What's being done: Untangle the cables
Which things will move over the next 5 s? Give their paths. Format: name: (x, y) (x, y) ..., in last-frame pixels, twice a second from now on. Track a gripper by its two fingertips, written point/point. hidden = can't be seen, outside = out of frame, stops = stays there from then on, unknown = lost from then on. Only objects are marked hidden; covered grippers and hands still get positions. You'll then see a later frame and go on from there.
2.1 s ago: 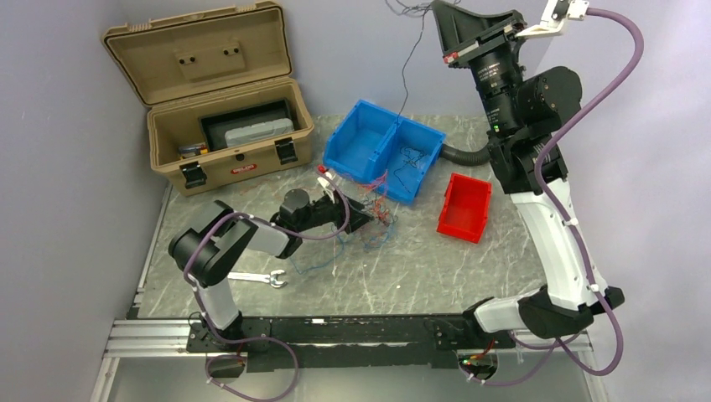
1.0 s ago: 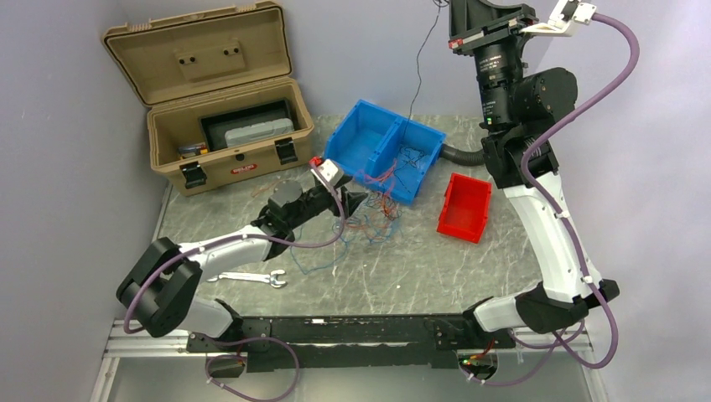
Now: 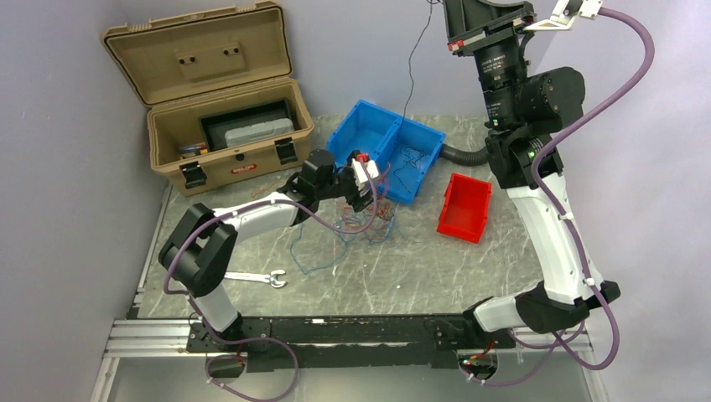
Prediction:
thin black cable: (411, 83) (411, 83) (419, 84) (413, 125) (400, 164) (393, 177) (388, 185) (387, 187) (387, 187) (389, 187) (404, 163)
thin orange cable: (378, 199) (377, 199) (364, 206) (340, 211) (325, 212) stops
thin blue cable: (372, 223) (372, 223) (368, 222) (353, 221) (341, 220) stops
thin orange cable: (369, 211) (369, 211) (358, 212) (332, 210) (317, 208) stops
tangle of blue, orange and black cables: (339, 232) (339, 232) (336, 233) (328, 232) (322, 231) stops
robot's left gripper: (373, 172)/(381, 196) (366, 175)/(372, 193) (368, 180)/(368, 180) (314, 202)/(314, 202) (287, 213)/(287, 213) (298, 208)/(298, 208) (304, 209)/(304, 209) (305, 209)/(305, 209) (305, 209)/(305, 209) (299, 208)/(299, 208) (297, 209)/(297, 209)
robot's right gripper: outside outside outside (490, 68)/(490, 68) (444, 92)/(445, 92) (417, 131)/(417, 131) (377, 147)/(403, 145) (333, 188)/(343, 169) (319, 198)/(324, 185) (343, 183)/(343, 183) (410, 119)/(410, 119)

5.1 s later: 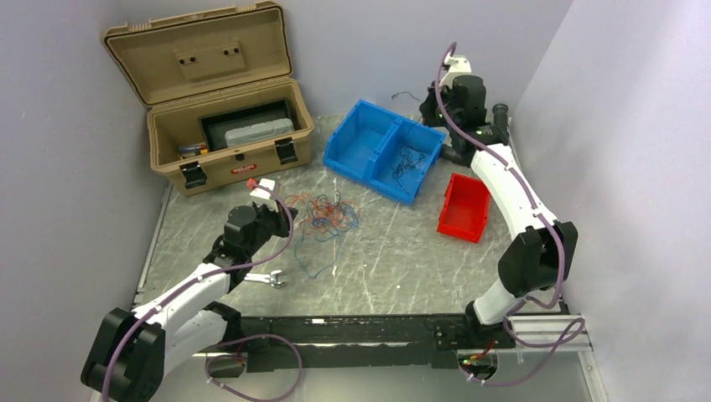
thin black cable: (409, 155) (408, 165) stops
thin orange cable: (323, 212) (323, 212) (323, 212) (323, 212) (323, 212) (323, 212) (323, 214) (323, 215) (323, 215) (326, 214) (346, 190)
robot's left gripper: (297, 210)/(297, 210) (296, 211)/(296, 211) (297, 212)/(297, 212) (302, 214)/(302, 214) (300, 212)/(300, 212) (301, 213)/(301, 213) (300, 213)/(300, 213) (298, 212)/(298, 212) (295, 212)/(295, 212) (294, 213)/(294, 213) (285, 200)/(285, 200)
robot's right gripper: (421, 108)/(421, 108) (429, 132)/(429, 132) (416, 149)/(417, 149) (397, 147)/(421, 145) (362, 190)/(383, 182) (349, 197)/(370, 189) (340, 207)/(359, 200) (339, 207)/(356, 200) (348, 209)/(357, 206) (356, 207)/(357, 207) (379, 164)/(379, 164)

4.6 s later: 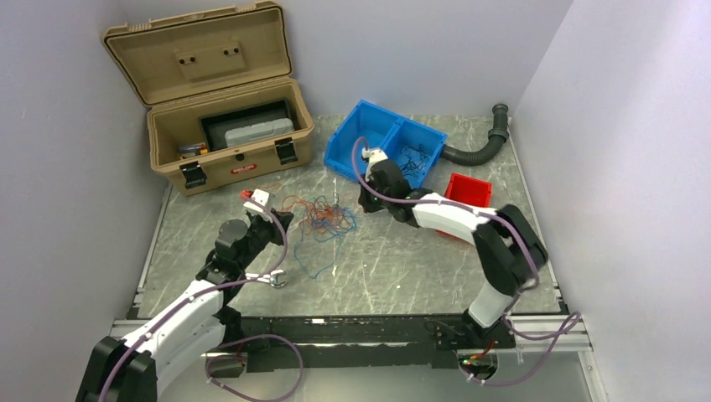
thin orange cable: (327, 213) (352, 188) (390, 179) (420, 183) (413, 159) (398, 187) (388, 204) (379, 222) (372, 234) (368, 234) (365, 221)
thin blue cable: (333, 220) (326, 220) (300, 223) (291, 234) stops
thin orange cable: (312, 214) (306, 213) (280, 221) (263, 232) (268, 234) (271, 236) (274, 236) stops
tangle of blue, orange and black cables: (320, 231) (315, 231) (293, 232) (273, 236) (276, 238) (277, 239) (281, 239) stops
robot's left gripper: (292, 213)/(292, 213) (280, 192)/(280, 192) (241, 191)/(241, 191) (245, 197)/(245, 197) (272, 209)/(272, 209) (288, 213)/(288, 213) (302, 214)/(302, 214) stops
robot's right gripper: (360, 200)/(360, 200) (383, 158)/(384, 158) (452, 147)/(453, 147) (451, 123)/(452, 123) (434, 86)/(434, 86) (418, 185)/(419, 185) (402, 210)/(402, 210) (381, 216)/(410, 216) (380, 221)/(408, 222) (368, 219)/(396, 216) (382, 222)/(382, 222)

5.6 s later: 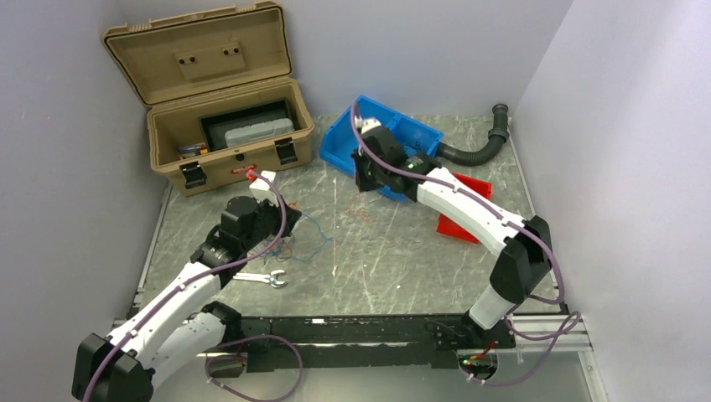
blue two-compartment bin: (381, 147) (382, 147) (383, 149) (397, 162) (404, 168) stops
thin black cable: (403, 162) (403, 164) (403, 168) (418, 181) (428, 181) stops
thin orange cable: (360, 204) (345, 140) (352, 145) (374, 150) (384, 162) stops
thin blue cable: (295, 237) (295, 237) (295, 237) (295, 237) (296, 237) (312, 235) (324, 234) (339, 226) (359, 211) (414, 189) (434, 175)
thin orange cable: (279, 237) (279, 237) (279, 237) (279, 237) (279, 236) (299, 234) (307, 234) (312, 233) (314, 231) (314, 230) (325, 231)
tangle of blue, orange and black cables: (284, 240) (284, 240) (284, 240) (284, 240) (285, 240) (300, 241) (307, 239) (307, 236) (303, 232) (291, 231) (294, 234)
robot's left gripper: (300, 212)/(300, 212) (300, 213)/(300, 213) (298, 214)/(298, 214) (298, 215)/(298, 215) (300, 216)/(300, 216) (318, 205)/(318, 205) (317, 203)/(317, 203) (315, 212)/(315, 212) (276, 209)/(276, 209) (230, 221)/(230, 221) (244, 218)/(265, 209)
robot's right gripper: (359, 181)/(359, 181) (347, 114)/(347, 114) (362, 134)/(362, 134) (378, 151)/(378, 151) (379, 141)/(398, 142) (361, 159)/(386, 153) (355, 223)/(381, 219) (351, 236)/(368, 236) (377, 205)/(378, 205) (479, 143)/(480, 144) (496, 138)/(497, 138)

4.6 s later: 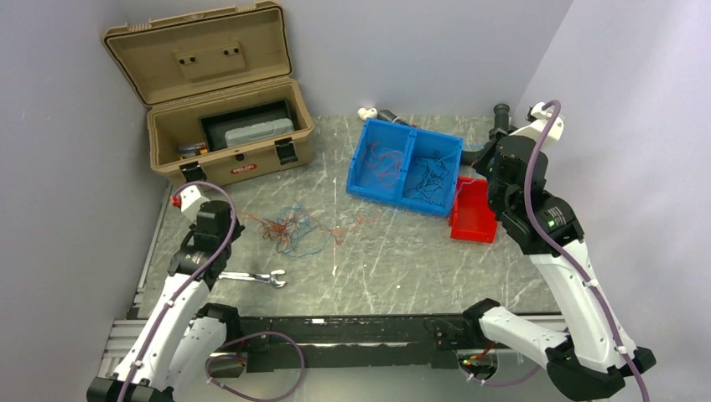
thin blue cable: (432, 182) (434, 173) (431, 161) (433, 150) (453, 150) (461, 171) (467, 188) (468, 196) (470, 204) (471, 211) (472, 216)
thin orange cable: (314, 230) (328, 231) (334, 230) (338, 229) (331, 232) (321, 235) (314, 238) stops
tangle of blue, orange and black cables: (288, 231) (295, 235) (307, 237) (315, 237) (312, 238) (307, 240) (303, 241) stops
robot's left gripper: (230, 222)/(230, 222) (261, 213)/(291, 209) (334, 205)/(355, 225) (376, 208)/(380, 212) (353, 218)/(353, 218) (345, 220)/(345, 220) (341, 224)/(341, 224) stops
robot's right gripper: (490, 144)/(490, 144) (484, 135)/(485, 135) (457, 125)/(458, 125) (465, 109)/(465, 109) (535, 113)/(535, 114) (507, 138)/(507, 138) (509, 147)/(509, 147) (525, 129)/(525, 129) (516, 156)/(517, 156) (512, 175)/(512, 175) (483, 189)/(483, 190)

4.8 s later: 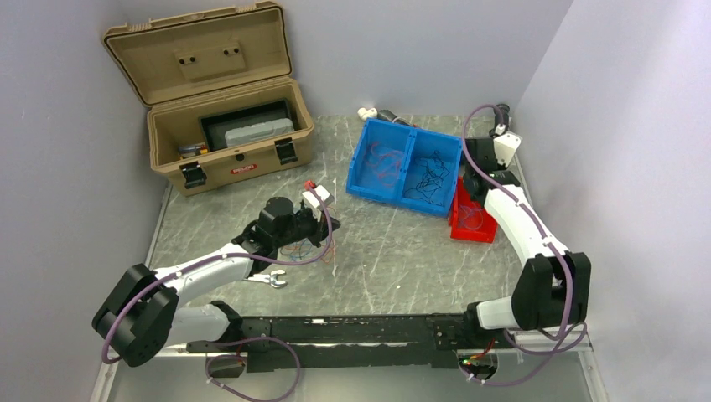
thin orange cable: (311, 242) (311, 242) (311, 242) (311, 237) (311, 233) (311, 228) (325, 221) (344, 194) (361, 164) (372, 138) (377, 133)
robot's left gripper: (340, 224)/(340, 224) (339, 224)/(339, 224) (339, 224)/(339, 224) (339, 222)/(339, 222) (349, 202)/(349, 202) (363, 195)/(363, 195) (337, 190)/(358, 207) (314, 223)/(332, 238) (307, 221)/(330, 232) (292, 235)/(311, 231) (301, 236)/(312, 234)
robot's right gripper: (488, 182)/(488, 182) (482, 215)/(482, 215) (479, 186)/(491, 196) (430, 174)/(454, 182) (352, 237)/(368, 222) (335, 232)/(351, 212) (348, 204)/(348, 204) (347, 174)/(348, 174) (361, 151)/(361, 151) (404, 81)/(404, 81) (424, 52)/(425, 52)

